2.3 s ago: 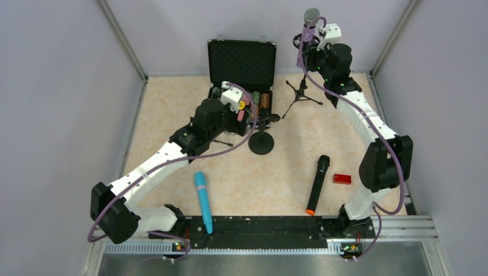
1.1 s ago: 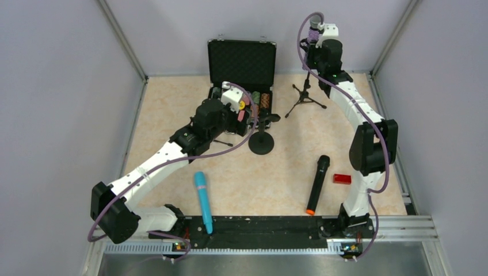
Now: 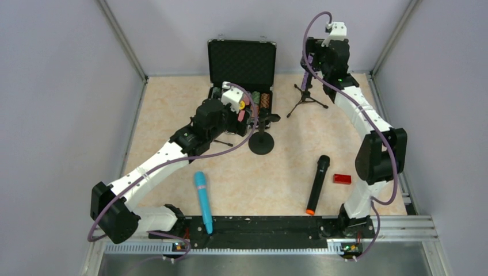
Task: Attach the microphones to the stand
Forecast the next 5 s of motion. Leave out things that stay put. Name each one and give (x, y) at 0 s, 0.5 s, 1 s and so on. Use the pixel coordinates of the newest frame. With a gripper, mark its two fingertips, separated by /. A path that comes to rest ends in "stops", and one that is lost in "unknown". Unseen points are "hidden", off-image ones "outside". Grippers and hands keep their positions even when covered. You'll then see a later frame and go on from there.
robot's left gripper: (231, 109)/(250, 120) (231, 109)/(250, 120) (230, 109)/(250, 120) (230, 108)/(250, 120) (230, 108)/(250, 120) (231, 109)/(251, 121) (239, 128)/(256, 142) (255, 133)/(269, 143) (261, 125)/(268, 129) (263, 124)/(267, 127) (263, 135)/(268, 137)
robot's right gripper: (304, 50)/(327, 51) (297, 83)/(318, 81) (293, 114)/(311, 108) (287, 121)/(302, 104) (277, 123)/(288, 104) (274, 124)/(286, 110) (283, 146)/(297, 140) (298, 148)/(316, 152) (297, 153)/(315, 157) stops

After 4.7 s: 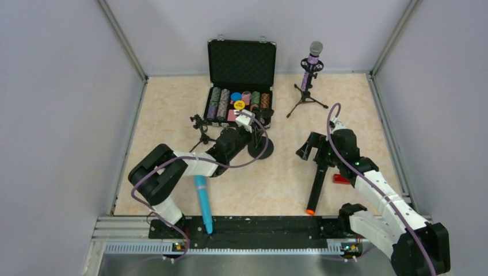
black round-base microphone stand: (262, 138) (269, 150) (274, 160) (275, 165) stops
black microphone with orange end: (318, 185) (318, 185) (318, 185) (318, 185) (318, 185) (318, 185) (318, 185) (318, 185) (318, 185) (317, 180) (312, 167)
robot's left gripper: (260, 127)/(264, 129) (267, 140)/(272, 143) (279, 152)/(282, 156) (281, 156)/(284, 161) (271, 149)/(282, 168) (255, 153)/(267, 172) (228, 151)/(246, 165) (231, 147)/(249, 161) (237, 141)/(255, 156) (237, 137)/(256, 152) (241, 129)/(260, 142)
robot's right gripper: (297, 152)/(316, 157) (297, 153)/(316, 157) (297, 153)/(316, 157) (297, 153)/(316, 157) (292, 153)/(310, 157) (292, 150)/(308, 156) (303, 150)/(322, 159) (311, 164)/(332, 174) (312, 174)/(327, 180) (314, 173)/(322, 175) (309, 161)/(316, 163)

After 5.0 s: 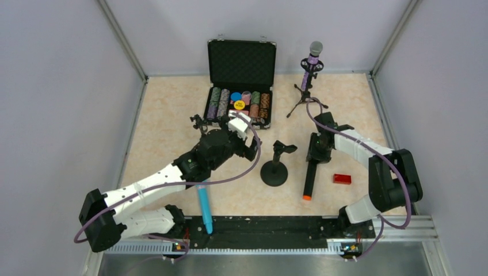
black microphone with orange end: (312, 166) (312, 140) (321, 127) (327, 120) (325, 125) (320, 129) (315, 134) (311, 137) stops
robot's left gripper: (241, 128)/(261, 141) (243, 119)/(262, 130) (242, 115)/(260, 128) (239, 118)/(257, 133) (248, 122)/(261, 142) (262, 132)/(269, 153) (274, 134)/(276, 156) (280, 136)/(283, 158) (283, 136)/(286, 159) (282, 135)/(286, 158) (283, 145)/(283, 149)
robot's right gripper: (309, 160)/(316, 162) (308, 130)/(315, 132) (315, 106)/(323, 107) (325, 110)/(334, 109) (318, 118)/(326, 116) (310, 126)/(318, 122) (308, 128)/(315, 125) (305, 131)/(312, 127) (302, 134)/(308, 130) stops

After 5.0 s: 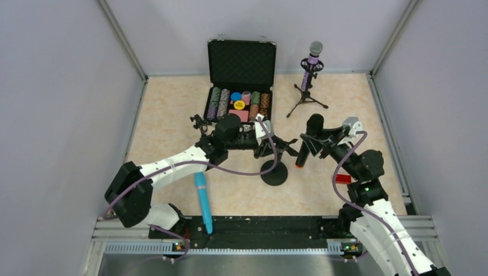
black microphone with orange end: (309, 139) (304, 139) (301, 139) (300, 140) (300, 140) (300, 141) (297, 141) (295, 142) (293, 143) stops
robot's left gripper: (282, 144)/(283, 150) (283, 142)/(285, 149) (283, 141)/(285, 150) (281, 138)/(284, 160) (280, 134)/(284, 156) (283, 136)/(285, 151) (284, 141)/(285, 149) (283, 140)/(285, 148) (282, 130)/(287, 151) (273, 116)/(280, 137) (254, 121)/(262, 139)
robot's right gripper: (302, 133)/(308, 128) (294, 135)/(299, 129) (295, 135)/(301, 129) (295, 135)/(300, 130) (295, 136)/(300, 130) (295, 136)/(301, 130) (291, 136)/(296, 130) (290, 135)/(295, 130) (285, 140)/(292, 132) (283, 143)/(296, 128) (284, 146)/(298, 129)

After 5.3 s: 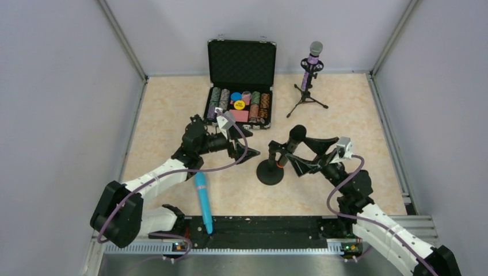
black round-base microphone stand: (271, 166) (271, 166) (271, 166) (272, 166) (272, 165) (270, 163) (266, 158) (264, 146) (266, 140) (272, 137) (273, 137)
black microphone with orange end: (291, 145) (291, 145) (291, 145) (292, 143) (294, 140) (293, 136) (291, 128) (288, 113) (289, 102) (296, 96) (304, 95)
robot's left gripper: (253, 135)/(260, 152) (260, 144)/(263, 160) (270, 141)/(271, 158) (277, 145)/(277, 157) (278, 149)/(278, 151) (277, 145)/(277, 149) (274, 137)/(274, 142) (270, 123)/(271, 129) (270, 114)/(272, 119) (277, 109)/(278, 115) (285, 110)/(286, 116)
robot's right gripper: (287, 152)/(301, 137) (293, 155)/(306, 143) (294, 154)/(308, 144) (295, 153)/(308, 143) (292, 155)/(307, 145) (287, 157)/(302, 143) (286, 145)/(302, 128) (282, 148)/(297, 132) (277, 148)/(291, 134) (268, 150)/(279, 136) (265, 149)/(277, 136)

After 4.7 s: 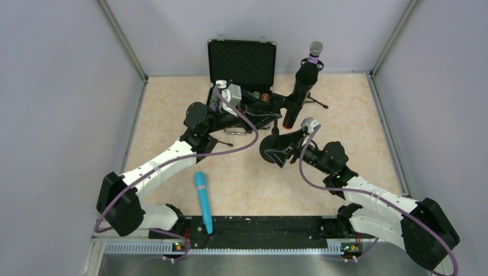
black round-base microphone stand: (274, 136) (271, 137) (273, 137) (265, 147) (265, 154) (265, 155) (263, 157) (263, 157) (262, 156) (263, 154) (263, 151)
black microphone with orange end: (300, 94) (308, 97) (305, 95) (296, 105) (292, 117) (288, 119) (284, 120) (284, 120) (286, 120) (287, 117) (292, 113)
robot's left gripper: (281, 108)/(282, 113) (284, 108)/(286, 114) (283, 108)/(284, 113) (276, 118)/(278, 122) (274, 128)/(276, 132) (270, 132)/(272, 137) (259, 126)/(268, 146) (267, 125)/(272, 135) (272, 130)/(273, 134) (272, 126)/(274, 130) (282, 119)/(284, 124)
robot's right gripper: (266, 150)/(277, 136) (262, 153)/(275, 140) (263, 155)/(278, 141) (270, 154)/(287, 139) (273, 158)/(290, 144) (272, 159)/(289, 145) (269, 162)/(286, 147) (269, 162)/(285, 147) (269, 162)/(285, 147) (269, 149)/(286, 131) (275, 134)/(290, 113)

